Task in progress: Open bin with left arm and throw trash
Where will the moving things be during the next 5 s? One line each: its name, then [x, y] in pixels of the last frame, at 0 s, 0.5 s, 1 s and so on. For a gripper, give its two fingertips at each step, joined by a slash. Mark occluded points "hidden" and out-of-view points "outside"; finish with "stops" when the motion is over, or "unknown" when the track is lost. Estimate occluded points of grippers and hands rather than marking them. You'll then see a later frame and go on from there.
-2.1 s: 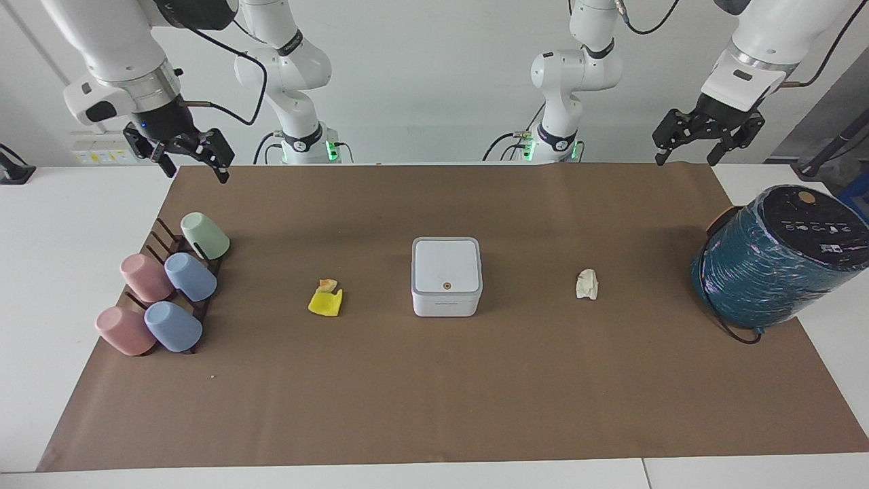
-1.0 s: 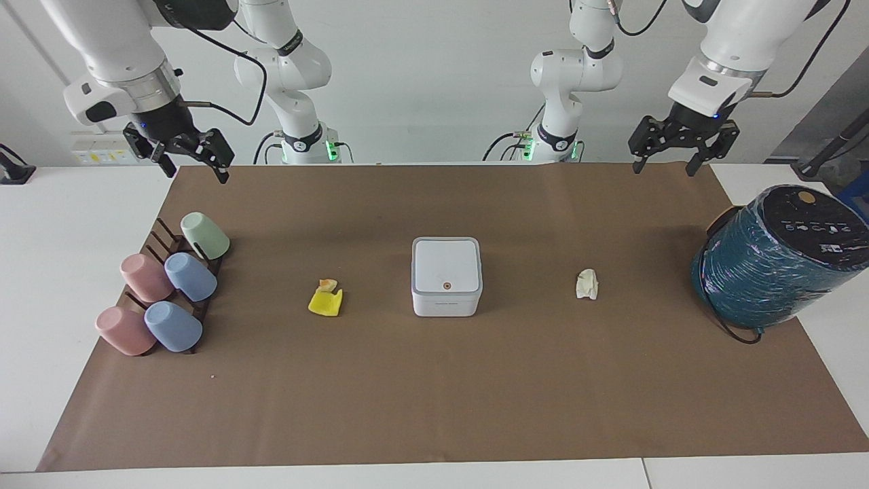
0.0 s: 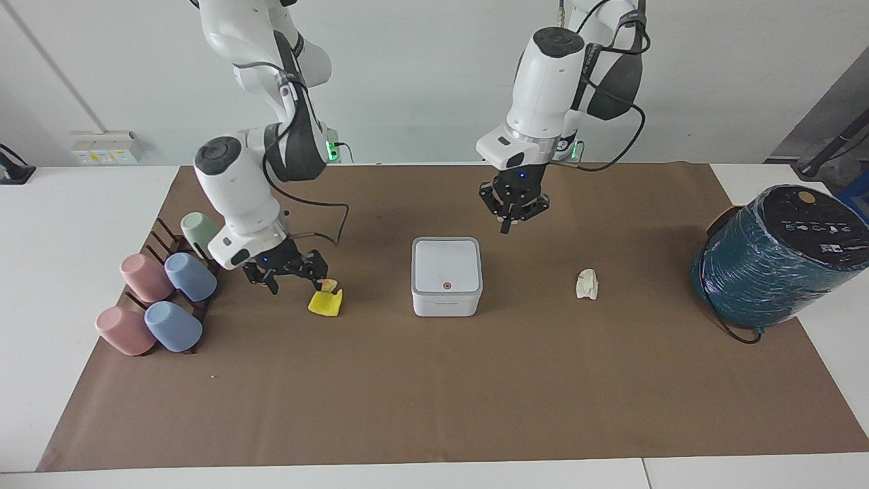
yellow peel piece: [326, 303] [326, 303] [324, 302] [322, 299] [311, 282] [322, 256] [348, 228] [433, 248] [455, 265] stops
robot's left gripper: [508, 230]/[508, 230] [468, 256]/[468, 256] [447, 284]/[448, 284] [446, 289]/[447, 289] [451, 281]/[452, 281] [486, 229]/[486, 229] [536, 232]/[536, 232] [569, 266]/[591, 267] [578, 269]/[614, 272] [575, 280]/[605, 283] [589, 288]/[591, 288]
robot's right gripper: [273, 288]/[314, 285] [300, 312]/[338, 308] [302, 306]/[339, 302] [319, 303]/[326, 303] [312, 290]/[314, 290] [286, 250]/[288, 250] [343, 231]/[344, 231] [435, 253]/[436, 253] [449, 264]/[457, 265] [436, 261]/[468, 263] [362, 278]/[400, 280]

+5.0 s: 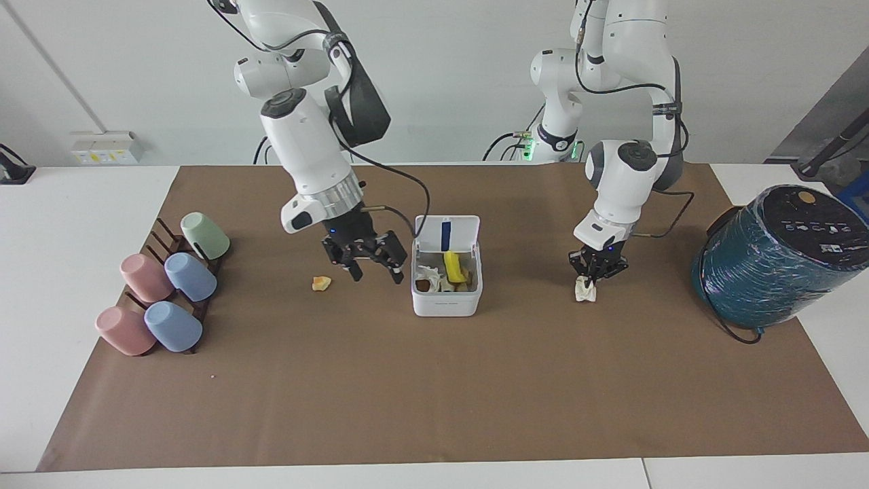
small tan scrap: [322, 284] [322, 284] [322, 284] [321, 284] [318, 284] [319, 283] [345, 276] [409, 273] [441, 277] stops
crumpled white paper: [585, 287] [568, 279] [503, 269] [454, 260] [443, 270] stops
robot's left gripper: [589, 288]/[591, 288] [571, 277]/[573, 277] [502, 267]/[504, 267] [454, 253]/[465, 254] [458, 250]/[499, 251] [542, 247]/[584, 244] [625, 212]/[671, 212] [668, 176]/[717, 176] [678, 170]/[728, 170] [667, 161]/[715, 162] [667, 163]/[715, 164]
robot's right gripper: [364, 278]/[402, 280] [296, 279]/[335, 277] [294, 282]/[330, 279] [301, 280]/[327, 278] [303, 287]/[328, 285] [316, 288]/[317, 288] [327, 282]/[329, 282] [416, 276]/[418, 276] [440, 280]/[442, 280] stops

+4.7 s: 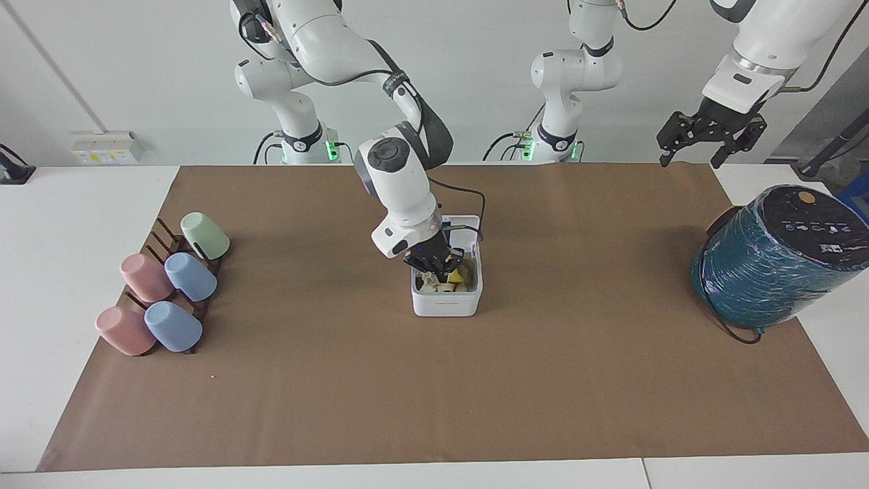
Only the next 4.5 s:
small tan scrap: [444, 281] [443, 280] [437, 269] [434, 266] [430, 268] stops
robot's right gripper: [443, 281]/[444, 281] [444, 280]/[451, 280] [437, 267]/[468, 267] [434, 257]/[471, 255] [405, 258]/[447, 257] [269, 234]/[316, 238] [180, 196]/[230, 201] [154, 169]/[203, 175] [173, 167]/[222, 172] [179, 164]/[228, 169]

